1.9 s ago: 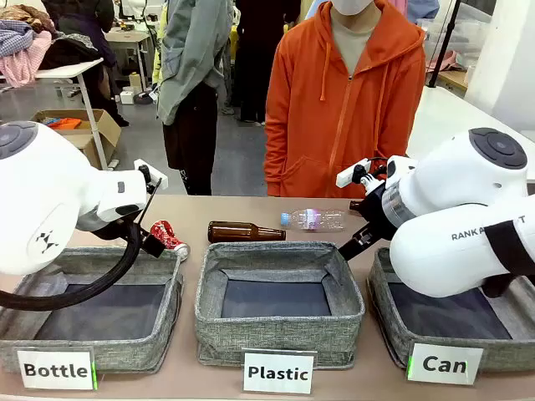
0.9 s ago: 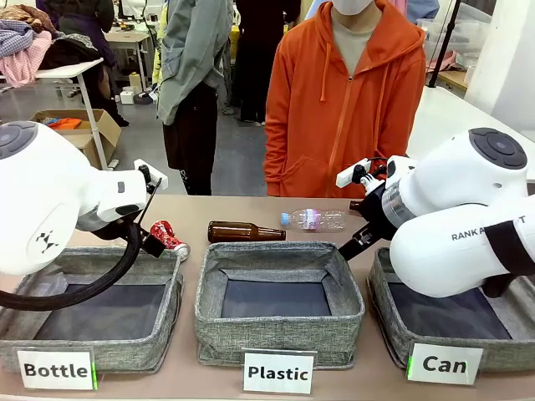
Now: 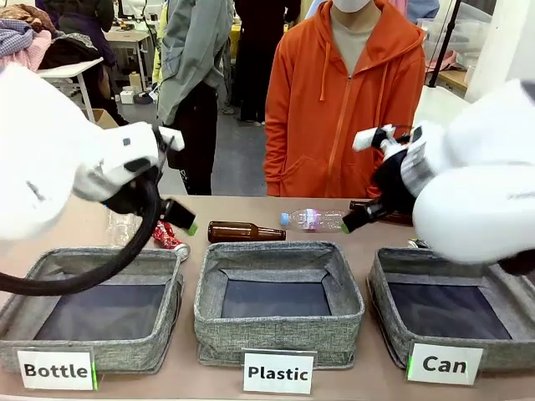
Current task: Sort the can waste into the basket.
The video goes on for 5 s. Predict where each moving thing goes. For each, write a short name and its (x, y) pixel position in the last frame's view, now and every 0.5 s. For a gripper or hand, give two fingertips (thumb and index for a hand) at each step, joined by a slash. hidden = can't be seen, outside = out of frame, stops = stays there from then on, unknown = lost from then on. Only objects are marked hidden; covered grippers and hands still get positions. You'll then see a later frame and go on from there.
brown glass bottle: (243, 232) (243, 232) (243, 232) (243, 232) (243, 232) (243, 232) (243, 233) (242, 231) (201, 200) (178, 241) (154, 282)
hand on the left: outside outside outside (283, 197)/(278, 200) (266, 187)/(261, 191) (243, 175)/(238, 183) (240, 225)/(238, 239) (237, 221)/(234, 237) (201, 183)/(185, 205) (181, 209)/(165, 226) (162, 236)/(146, 246)
robot's left gripper: (192, 233)/(158, 220) (151, 203)/(130, 212) (11, 143)/(24, 181) (18, 121)/(30, 162) (0, 122)/(17, 164) (3, 124)/(18, 165) (3, 124)/(18, 165) (3, 124)/(18, 165) (3, 124)/(19, 166) outside outside
robot's right gripper: (376, 215)/(344, 228) (409, 195)/(392, 172) (501, 193)/(507, 154) (506, 212)/(512, 173) (511, 208)/(517, 169) (506, 213)/(482, 190) (521, 210)/(479, 205) (520, 211)/(478, 207) (479, 187)/(456, 203) (454, 192)/(466, 218) (442, 199)/(469, 223)

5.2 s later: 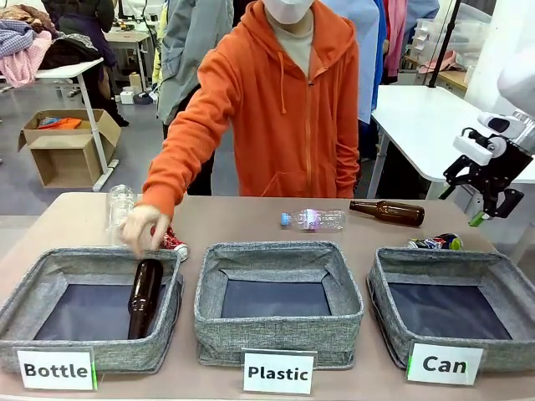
crushed black Pepsi can: (435, 245) (435, 245) (435, 245) (435, 245) (431, 245) (427, 243) (423, 242) (423, 239) (441, 225) (484, 202) (479, 232)
hand on the left: (155, 246)/(138, 255) (210, 168)/(201, 174) (268, 198)/(264, 202) outside outside outside (256, 195)/(250, 195) (270, 167)/(263, 170) (297, 193)/(289, 202) (320, 212)/(309, 222) (310, 215)/(299, 226)
robot's right gripper: (442, 200)/(470, 225) (439, 200)/(465, 224) (427, 210)/(446, 234) (421, 222)/(439, 245) (416, 232)/(431, 255) (414, 242)/(422, 254) (412, 250)/(417, 257) (411, 257)/(412, 259) (424, 247)/(424, 247) (478, 213)/(478, 213) (457, 253)/(457, 253)

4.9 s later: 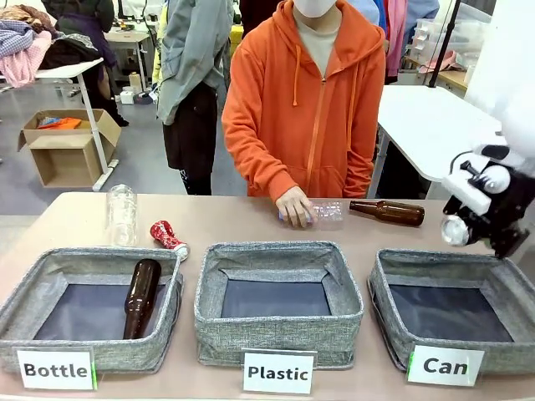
brown glass bottle: (390, 212) (390, 212) (390, 212) (390, 212) (390, 212) (390, 212) (390, 212) (390, 212) (390, 212) (384, 210) (357, 196)
small plastic bottle with blue cap: (312, 213) (289, 217) (278, 251) (278, 285) (280, 297) stops
crushed black Pepsi can: (479, 230) (478, 239) (469, 260) (445, 294) (436, 308) stops
hand on the left: (315, 218)/(305, 226) (288, 205)/(276, 227) (276, 222)/(263, 249) (275, 244)/(261, 263) (275, 175)/(266, 182) outside outside outside outside outside outside
hand on the right: outside outside outside outside outside outside outside outside outside (369, 190)/(377, 195) (355, 181)/(359, 190)
robot's right gripper: (462, 246)/(462, 246) (454, 249)/(467, 261) (455, 251)/(474, 268) (454, 243)/(489, 274) (440, 216)/(462, 247) (404, 203)/(420, 214) (388, 212)/(405, 207) (391, 206)/(407, 202) stops

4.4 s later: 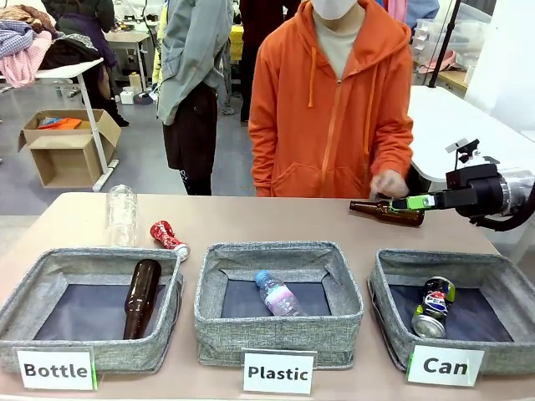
brown glass bottle: (390, 212) (363, 199) (336, 185) (309, 172) (186, 220) (89, 288) (88, 298) (87, 306) (84, 305) (91, 307) (90, 307)
hand on the left: outside outside outside (288, 166)/(286, 175) (173, 190)/(165, 195) (127, 230)/(116, 238) (189, 195)/(180, 202) (241, 173)/(235, 179) (255, 200)/(250, 203) outside outside
hand on the right: (372, 192)/(380, 196) (358, 183)/(363, 191) (343, 173)/(345, 185) (329, 164)/(328, 180) (319, 180)/(321, 190) (319, 182)/(322, 191) (320, 184)/(322, 192) (320, 186)/(321, 193) (313, 189)/(316, 195) (304, 187)/(308, 195) (305, 195)/(313, 200)
robot's left gripper: outside outside (44, 169)/(44, 224) (138, 162)/(116, 201) (132, 173)/(109, 213) outside outside (3, 152)/outside (137, 201)/(99, 232) (157, 205)/(120, 232) (165, 211)/(125, 228)

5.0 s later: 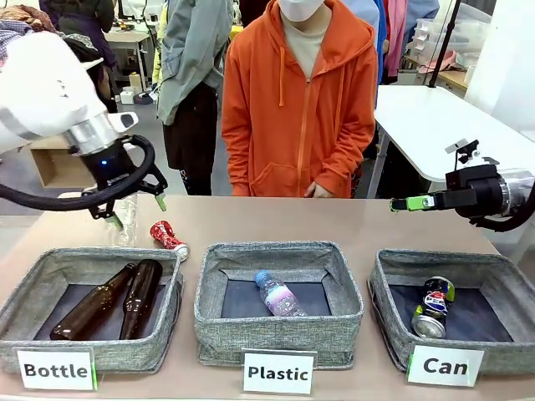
small plastic bottle with blue cap: (280, 297) (280, 297) (280, 297) (280, 297) (280, 297) (280, 298) (284, 292) (295, 276) stops
large clear plastic bottle: (122, 219) (122, 219) (123, 219) (141, 207) (201, 206) (257, 256) (287, 288) (278, 292) stops
hand on the left: outside outside (143, 207)/(107, 204) (159, 194)/(122, 194) (183, 185)/(166, 195) (246, 232)/(229, 241) (283, 261)/(267, 268) outside outside outside outside
robot's left gripper: (165, 211)/(125, 228) (186, 210)/(150, 221) (148, 157)/(116, 181) outside outside outside (139, 182)/(104, 205) (170, 211)/(133, 223) (183, 223)/(148, 234) (188, 231)/(154, 242) (182, 241)/(157, 248)

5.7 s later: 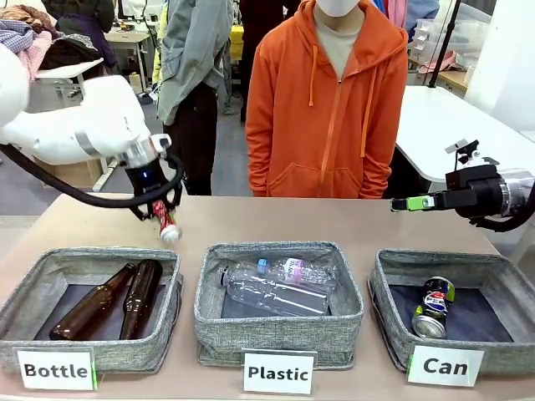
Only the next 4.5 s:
crushed red can: (165, 220) (137, 178) (76, 231) (75, 240) (172, 206) (293, 227) (415, 249) (460, 259) (465, 287) (480, 319)
robot's left gripper: (173, 224)/(164, 228) (157, 166)/(152, 170) (76, 253)/(69, 256) (78, 251)/(71, 255) (187, 216)/(182, 212) (324, 204)/(321, 196) (463, 248)/(458, 241) (484, 272)/(468, 255) (478, 262)/(461, 244) (455, 246)/(437, 225)
robot's right gripper: (390, 207)/(406, 203) (390, 207)/(407, 203) (390, 207)/(407, 203) (390, 207)/(407, 203) (425, 220)/(437, 208) outside outside outside stops

